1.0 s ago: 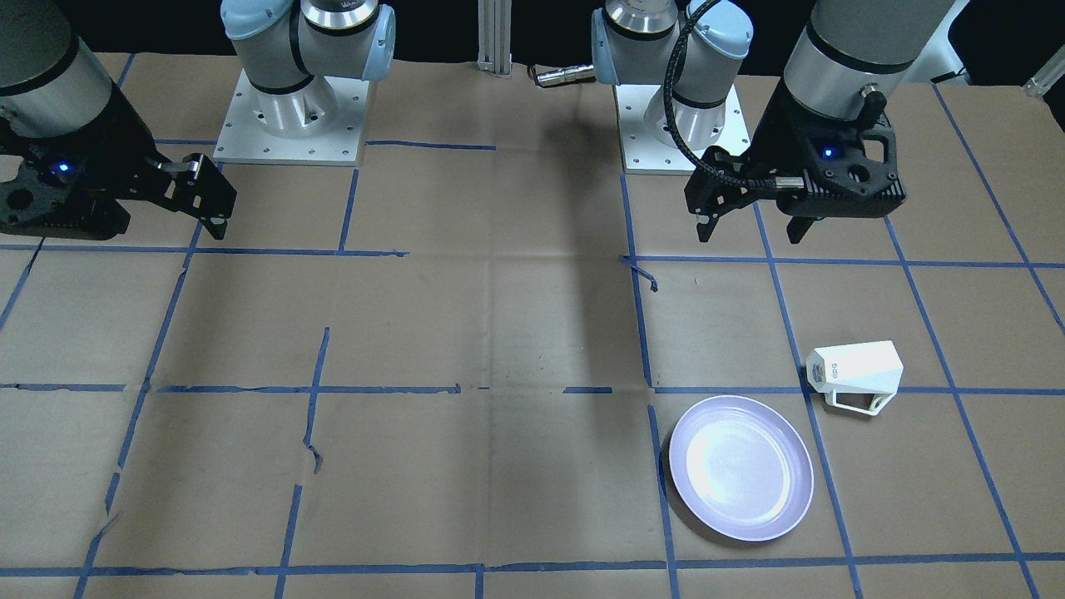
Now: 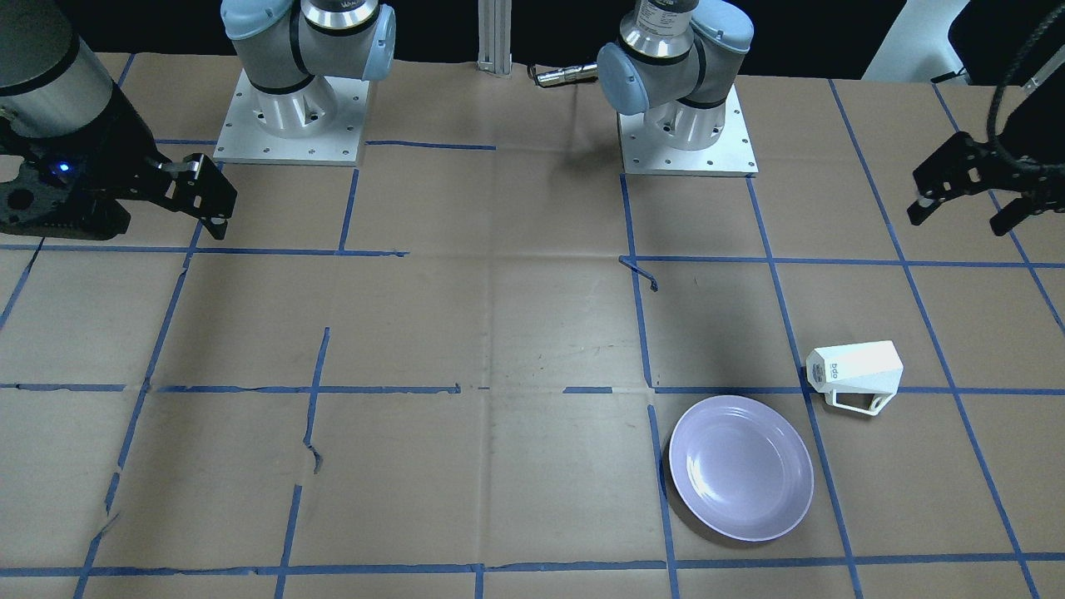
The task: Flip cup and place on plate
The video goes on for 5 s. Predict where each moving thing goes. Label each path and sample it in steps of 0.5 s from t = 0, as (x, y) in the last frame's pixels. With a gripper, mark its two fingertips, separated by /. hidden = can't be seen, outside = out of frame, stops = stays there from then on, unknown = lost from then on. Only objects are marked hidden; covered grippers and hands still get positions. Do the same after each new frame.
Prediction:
white faceted cup: (855, 371) (855, 371) (855, 371) (855, 371) (855, 371) (856, 371) (864, 370) (871, 370) (849, 379) (817, 403) (790, 425)
robot's left gripper: (985, 232)/(909, 222) (1052, 260)/(993, 239) (1016, 315)/(976, 292) (958, 358)/(935, 334) (906, 365)/(899, 341) (878, 363)/(876, 342) (873, 358)/(872, 352) (886, 352)/(885, 350) (859, 349)/(858, 348) (796, 386)/(793, 385) (752, 425)/(749, 424)

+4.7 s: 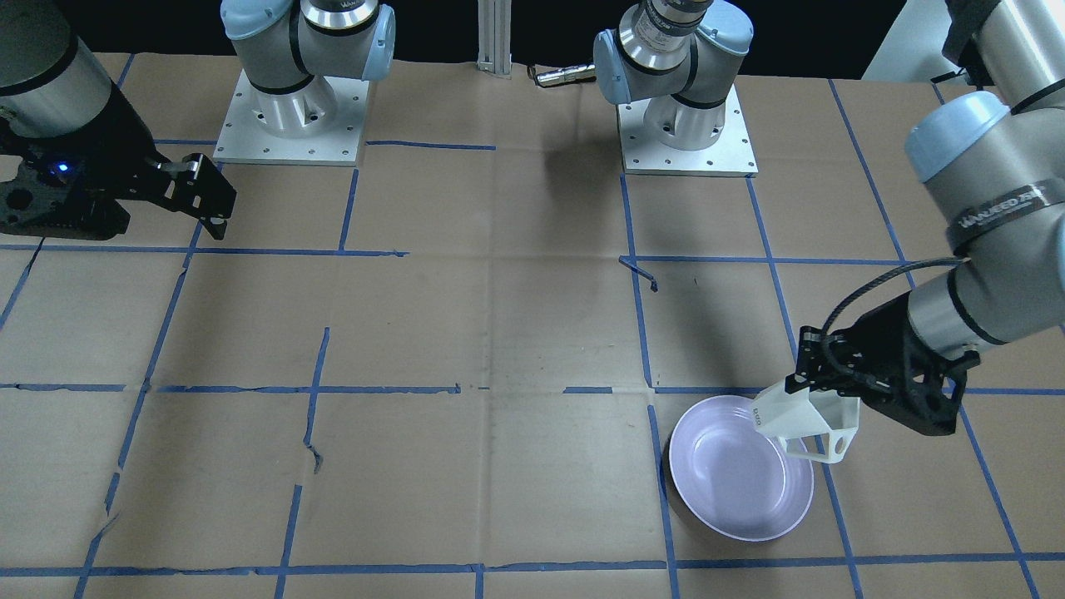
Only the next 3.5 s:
white faceted cup: (805, 414) (781, 432) (756, 449) stops
robot's left gripper: (775, 402)/(772, 401) (742, 430)/(740, 429) (741, 434)/(722, 426) (785, 425)/(721, 403) (785, 361)/(704, 347) (759, 280)/(674, 269) (754, 226)/(674, 217) (760, 228)/(679, 220)

